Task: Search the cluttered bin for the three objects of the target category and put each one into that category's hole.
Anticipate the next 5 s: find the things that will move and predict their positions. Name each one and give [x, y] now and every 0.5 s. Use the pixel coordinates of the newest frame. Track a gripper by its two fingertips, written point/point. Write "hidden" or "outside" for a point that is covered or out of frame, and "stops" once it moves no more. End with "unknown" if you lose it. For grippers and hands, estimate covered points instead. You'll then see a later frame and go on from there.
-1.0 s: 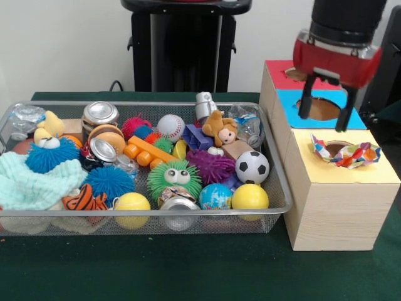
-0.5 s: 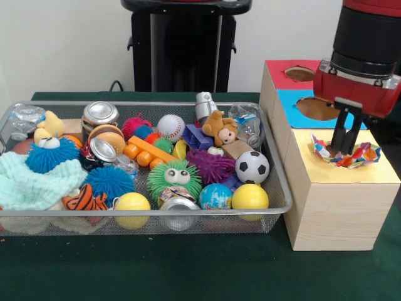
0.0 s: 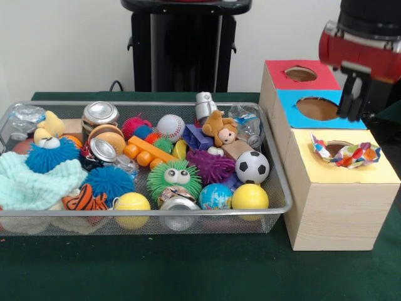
gripper: [342, 126]/[342, 126] [359, 101]/[359, 101] [365, 159]/[365, 159] [348, 200]/[348, 200] [329, 195]/[329, 195] [336, 177]/[336, 177] [362, 179]/[362, 179] [361, 197]/[361, 197] [362, 199]/[362, 199] [377, 184]/[377, 184] [382, 172]/[382, 172]

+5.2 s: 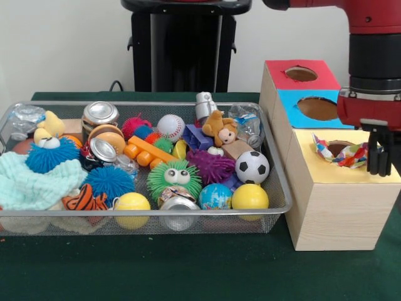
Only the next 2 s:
gripper: [374, 174]/[374, 174] [356, 175]/[356, 175] [354, 163]/[354, 163] [352, 156]/[352, 156] [336, 162]/[336, 162]

